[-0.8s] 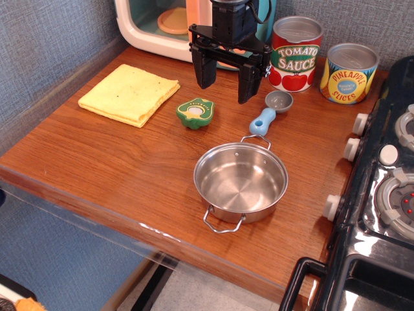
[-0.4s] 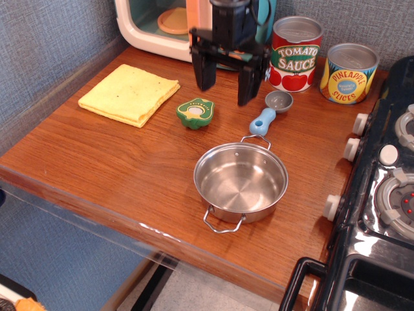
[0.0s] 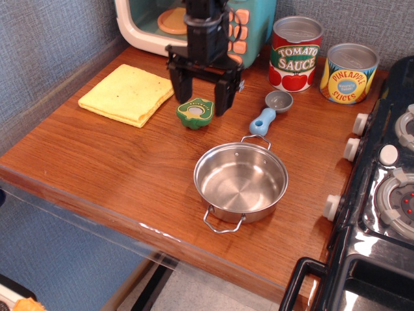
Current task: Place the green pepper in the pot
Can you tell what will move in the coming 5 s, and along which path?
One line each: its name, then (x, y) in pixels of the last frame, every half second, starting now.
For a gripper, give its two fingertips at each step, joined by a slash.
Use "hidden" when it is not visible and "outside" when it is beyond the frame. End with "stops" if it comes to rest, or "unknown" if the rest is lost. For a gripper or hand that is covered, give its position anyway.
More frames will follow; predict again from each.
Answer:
green toy pepper half: (195, 113) (201, 114) (203, 114) (210, 114) (237, 111) (207, 109) (208, 109) (209, 108) (206, 101) (200, 100) (192, 104)
grey scoop with blue handle: (272, 112) (272, 112) (272, 112) (273, 112) (281, 111) stops
black robot gripper: (183, 102)/(221, 115) (172, 111)/(209, 124) (180, 116)/(212, 128) (199, 122)/(224, 131) (240, 133)/(251, 137) (236, 161)/(246, 165) (216, 134)/(239, 143) (197, 108)/(231, 120) (188, 102)/(225, 114) (190, 104)/(218, 112) (196, 108)/(208, 112)

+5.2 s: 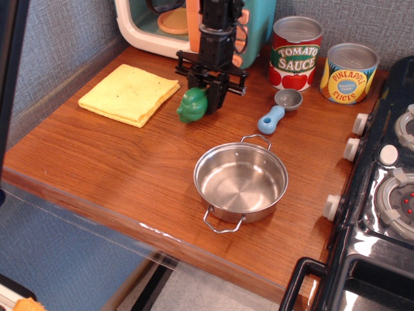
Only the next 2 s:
green toy pepper half: (194, 104) (211, 96) (229, 136) (240, 157) (252, 179)
black robot gripper: (199, 109)/(211, 113) (221, 102)/(234, 107) (230, 125)/(248, 133) (213, 107)/(243, 119) (197, 89)/(238, 106)

